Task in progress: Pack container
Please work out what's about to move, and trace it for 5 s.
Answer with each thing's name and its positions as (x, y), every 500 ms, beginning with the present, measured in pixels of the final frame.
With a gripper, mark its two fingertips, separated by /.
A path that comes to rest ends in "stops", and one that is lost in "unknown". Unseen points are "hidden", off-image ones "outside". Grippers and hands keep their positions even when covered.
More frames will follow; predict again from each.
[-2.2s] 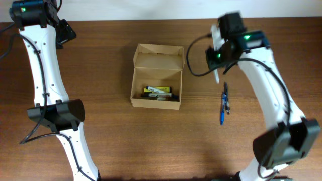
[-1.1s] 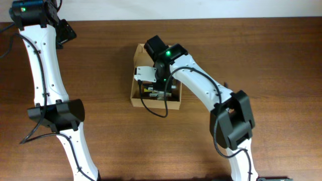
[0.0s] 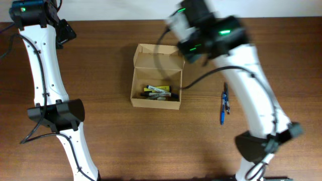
blue pen: (223, 108) (223, 108) (223, 108) (223, 108) (222, 108) (217, 75) (202, 61) (182, 74) (163, 88) (154, 94) (154, 94)
black pen: (227, 98) (227, 98) (227, 98) (227, 98) (233, 98) stops
robot's right gripper: (186, 49)/(195, 41) (232, 74)/(240, 73) (221, 102)/(230, 102) (218, 108)/(227, 109) (221, 109)/(222, 109) (221, 86)/(221, 86) (166, 69)/(166, 68) (156, 86)/(156, 85) (157, 95)/(158, 89) (163, 64)/(170, 54) (238, 56)/(250, 53)

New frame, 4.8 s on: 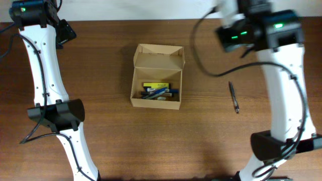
black pen: (234, 97) (234, 97) (231, 77) (228, 57) (226, 45) hidden (158, 83) (157, 86) stops
robot's left gripper: (40, 52)/(65, 39) (40, 52)/(66, 39) (40, 52)/(65, 39) (40, 52)/(65, 39) (40, 52)/(66, 39) (40, 52)/(66, 39) (40, 52)/(66, 39) (40, 52)/(66, 39) (40, 52)/(65, 39) (70, 44)/(72, 43) (105, 45)/(105, 45)
robot's right gripper: (222, 38)/(234, 32) (231, 88)/(243, 86) (229, 102)/(237, 101) (232, 96)/(232, 96) (193, 47)/(193, 47) (158, 71)/(158, 71) (160, 84)/(160, 84) (160, 94)/(163, 86) (151, 67)/(159, 55) (169, 48)/(178, 42) (216, 42)/(216, 42)

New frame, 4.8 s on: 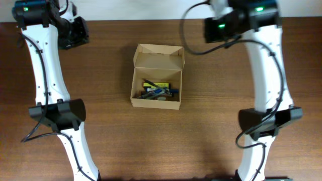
grey pen: (156, 96) (156, 96) (156, 96) (155, 88) (153, 81) hidden hidden hidden hidden hidden hidden
blue pen: (152, 94) (152, 94) (152, 94) (151, 87) (150, 80) hidden hidden hidden hidden hidden hidden
black pen: (157, 87) (157, 87) (157, 87) (155, 80) (152, 74) hidden hidden hidden hidden hidden hidden
cardboard box with lid: (158, 76) (158, 76) (158, 76) (155, 72) (152, 68) (153, 74) stops
robot's left gripper: (91, 40)/(91, 40) (122, 61)/(122, 61) (140, 63)/(140, 63) (139, 60)/(139, 60) (135, 46)/(135, 46) (134, 42)/(134, 42) (124, 25)/(124, 25) (120, 35)/(120, 35) (137, 66)/(137, 66) (137, 77)/(137, 77) (119, 52)/(119, 52)
robot's right gripper: (206, 36)/(206, 36) (204, 59)/(204, 59) (186, 78)/(186, 78) (178, 57)/(178, 57) (176, 45)/(176, 45) (172, 47)/(172, 47) (170, 44)/(170, 44) (175, 68)/(175, 68) (175, 73)/(175, 73) (174, 79)/(174, 79) (192, 37)/(192, 37)

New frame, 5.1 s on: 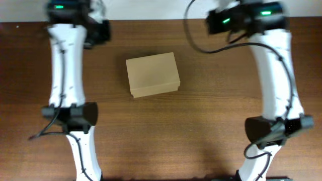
robot's left gripper: (107, 40)/(107, 40) outside (28, 3)/outside (29, 3)/outside (28, 3)/outside (28, 3)/outside (28, 3)/outside (28, 3)/outside (28, 3)/outside (29, 5)/outside (26, 69)/(68, 61)
robot's right gripper: (206, 22)/(206, 22) outside outside outside outside (249, 71)/(290, 57) (223, 119)/(250, 111) (219, 121)/(243, 115) stops

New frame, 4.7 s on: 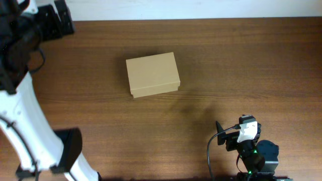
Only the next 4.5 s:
robot's left gripper: (31, 21)/(69, 13) (21, 70)/(64, 63) (51, 91)/(86, 87) (65, 104)/(95, 100) (71, 109)/(99, 106) (75, 113)/(102, 109) stops

